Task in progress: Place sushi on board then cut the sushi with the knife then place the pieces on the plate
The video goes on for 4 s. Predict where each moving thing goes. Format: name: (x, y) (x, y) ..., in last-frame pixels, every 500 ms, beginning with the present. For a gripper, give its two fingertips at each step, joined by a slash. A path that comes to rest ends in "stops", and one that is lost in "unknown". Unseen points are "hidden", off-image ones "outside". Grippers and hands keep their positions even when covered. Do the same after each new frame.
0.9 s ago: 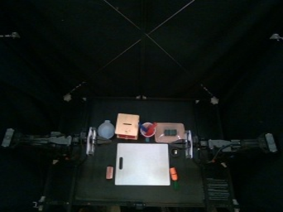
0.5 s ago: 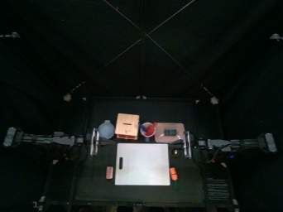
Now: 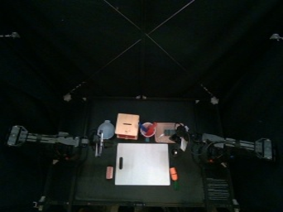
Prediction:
dark green sushi roll: (170, 132) (170, 132) (170, 132) (170, 132) (170, 132) (170, 132) (169, 135) (165, 143) (156, 152)
robot's right gripper: (173, 138)/(173, 137) (173, 135)/(177, 126) (173, 136)/(175, 127) (173, 136)/(174, 127) (173, 137)/(175, 129) (173, 137)/(175, 130) (171, 140)/(176, 135) (164, 150)/(170, 146) (154, 156)/(161, 154)

